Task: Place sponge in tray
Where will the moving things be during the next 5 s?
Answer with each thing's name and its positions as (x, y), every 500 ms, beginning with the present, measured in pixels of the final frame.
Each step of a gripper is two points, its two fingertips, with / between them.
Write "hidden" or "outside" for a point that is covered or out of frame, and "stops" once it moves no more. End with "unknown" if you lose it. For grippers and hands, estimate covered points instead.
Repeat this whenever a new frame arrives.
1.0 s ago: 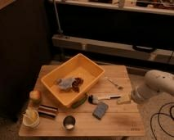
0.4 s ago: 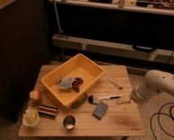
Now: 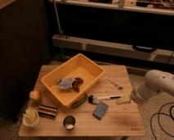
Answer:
blue-gray sponge: (100, 110) (100, 110) (100, 110) (100, 110) (100, 110) (100, 111) (100, 111) (100, 109) (115, 103) (115, 89) (100, 75)
robot's right gripper: (118, 102)/(136, 105) (118, 102)/(136, 105) (114, 103)/(131, 104) (102, 105)/(120, 105) (92, 107)/(110, 106) (89, 107)/(107, 108) (89, 106)/(106, 108) (96, 105)/(103, 106) (115, 98)/(116, 98) (117, 84)/(118, 84) (100, 71)/(101, 72)

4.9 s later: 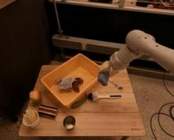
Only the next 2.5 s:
blue-gray sponge: (104, 77) (85, 68) (77, 68) (79, 74) (85, 80) (86, 80)
robot's right gripper: (104, 74)/(105, 74) (84, 65)/(86, 65) (71, 61)/(78, 62) (72, 69)/(86, 73) (77, 75)/(90, 78) (78, 70)/(91, 73)

